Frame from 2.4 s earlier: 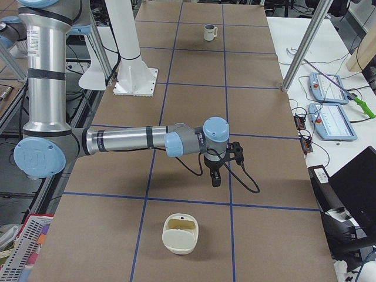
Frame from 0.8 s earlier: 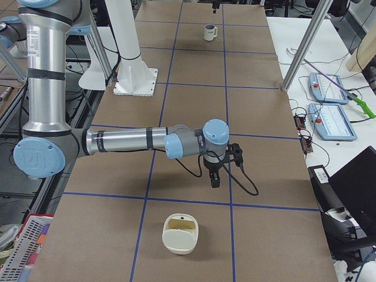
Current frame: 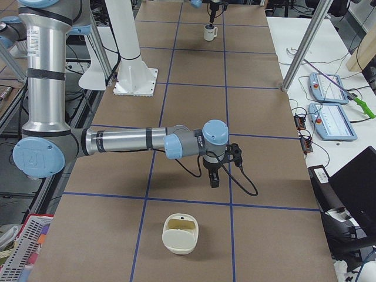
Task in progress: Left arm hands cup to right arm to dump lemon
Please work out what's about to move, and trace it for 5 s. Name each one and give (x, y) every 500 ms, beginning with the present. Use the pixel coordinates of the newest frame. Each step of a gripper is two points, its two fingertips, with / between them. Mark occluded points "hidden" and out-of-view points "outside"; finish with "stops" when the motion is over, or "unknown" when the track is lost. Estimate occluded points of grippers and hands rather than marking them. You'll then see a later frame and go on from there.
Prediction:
white mug: (210, 32) (209, 33) (210, 33) (216, 38) (220, 43) (221, 47) (222, 50) (222, 55) (219, 61) (215, 65) (212, 67)
robot's left gripper: (212, 23)/(210, 28) (209, 28)/(208, 30) (209, 30)/(209, 30) (214, 31)/(214, 32) (217, 41)/(217, 41) (217, 47)/(218, 48) (219, 48)/(219, 48) (218, 51)/(218, 52) (214, 56)/(215, 57) (209, 60)/(210, 60) (208, 62)/(209, 63)
robot's right gripper: (209, 166)/(213, 184) (208, 165)/(212, 184) (207, 153)/(211, 172) (217, 135)/(223, 152) (223, 110)/(226, 125) (219, 85)/(218, 99) (211, 69)/(208, 83) (206, 64)/(207, 77) (208, 68)/(210, 79) (207, 72)/(209, 83) (203, 73)/(205, 82)

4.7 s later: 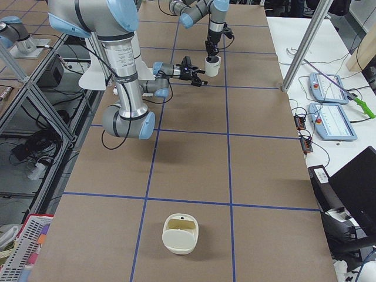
white mug: (213, 66) (212, 68) (211, 69) (210, 69) (209, 69) (208, 69) (208, 69) (208, 69) (210, 73) (212, 80) (212, 101)
robot's left gripper: (208, 61)/(209, 61) (208, 63)/(208, 63) (207, 64)/(207, 64) (205, 64)/(206, 65) (205, 64)/(205, 64) (204, 64)/(204, 65) (204, 64)/(204, 65) (204, 60)/(206, 63) (208, 46)/(214, 52) stops
robot's right gripper: (206, 73)/(208, 83) (202, 72)/(205, 81) (203, 71)/(206, 79) (205, 69)/(208, 78) (207, 69)/(210, 78) (208, 70)/(210, 79) (208, 71)/(211, 79) (208, 71)/(211, 79) (209, 72)/(211, 80) (212, 80)/(215, 89) (213, 104)/(215, 116)

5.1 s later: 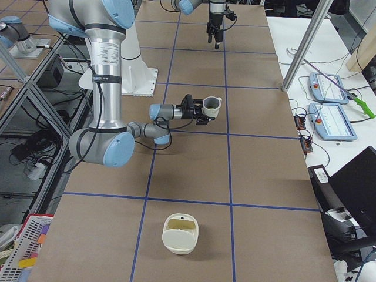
white mug: (211, 107) (197, 149) (190, 173) (187, 186) (185, 198) (184, 200) (183, 203) (182, 205) (180, 206) (178, 207) (176, 208)
yellow lemon: (211, 108) (196, 150) hidden hidden hidden hidden hidden hidden hidden hidden (180, 229)
robot's right gripper: (210, 113)/(213, 126) (199, 142)/(201, 159) (192, 165)/(193, 183) (190, 181)/(189, 197) (190, 184)/(189, 194) (190, 189)/(189, 193) (190, 194)/(188, 193) (189, 196)/(187, 192) (188, 199)/(186, 192) (186, 201)/(183, 192) (183, 203)/(180, 193)

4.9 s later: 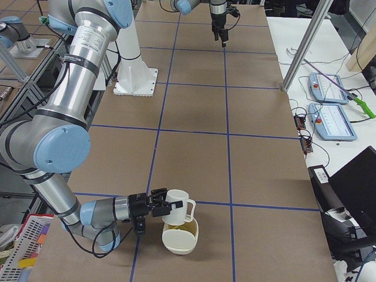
white mug: (176, 207) (176, 208) (188, 184) (200, 155) (207, 121) (214, 87) (211, 79) (208, 70) (210, 65) (211, 61) (210, 61)
robot's left gripper: (217, 42)/(223, 48) (215, 42)/(222, 49) (215, 43)/(221, 49) (213, 43)/(219, 50) (213, 43)/(220, 49) (216, 41)/(223, 47) (216, 41)/(222, 47) (214, 42)/(219, 49) (210, 44)/(214, 50) (205, 49)/(207, 53) (204, 49)/(206, 54)
robot's right gripper: (184, 203)/(181, 193) (183, 204)/(180, 193) (192, 186)/(188, 184) (205, 146)/(202, 154) (214, 109)/(213, 123) (216, 81)/(216, 94) (212, 75)/(213, 84) (207, 73)/(209, 81) (210, 66)/(211, 74) (213, 63)/(214, 71) (213, 62)/(213, 71)

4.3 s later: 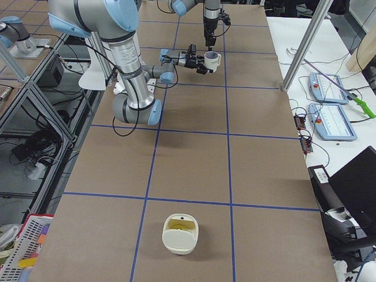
white mug: (211, 61) (210, 61) (209, 61) (207, 61) (208, 60) (208, 59) (208, 59) (208, 58) (208, 54) (209, 46) (210, 39)
robot's left gripper: (206, 48)/(208, 52) (204, 49)/(206, 53) (204, 49)/(206, 54) (204, 50)/(206, 54) (203, 51)/(205, 55) (203, 52)/(205, 54) (204, 53)/(204, 54) (203, 52)/(204, 53) (205, 47)/(205, 47) (207, 37)/(208, 37) (208, 29)/(208, 30)
robot's right gripper: (213, 63)/(214, 71) (213, 62)/(214, 71) (210, 63)/(211, 71) (209, 62)/(210, 70) (210, 62)/(210, 70) (210, 62)/(210, 70) (210, 61)/(211, 70) (210, 62)/(210, 71) (208, 67)/(209, 76) (209, 74)/(211, 83) (217, 86)/(221, 95)

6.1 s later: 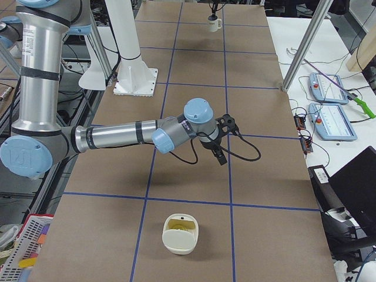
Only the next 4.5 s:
robot's left gripper: (213, 18)/(213, 18) (210, 21)/(210, 21) (209, 23)/(209, 23) (211, 18)/(210, 22) (216, 2)/(214, 7) outside outside stops
robot's right gripper: (214, 144)/(223, 161) (209, 150)/(218, 167) (208, 151)/(217, 168) (209, 150)/(218, 166) (209, 151)/(218, 168) (206, 156)/(213, 175) (200, 165)/(207, 184) (195, 169)/(203, 187) stops

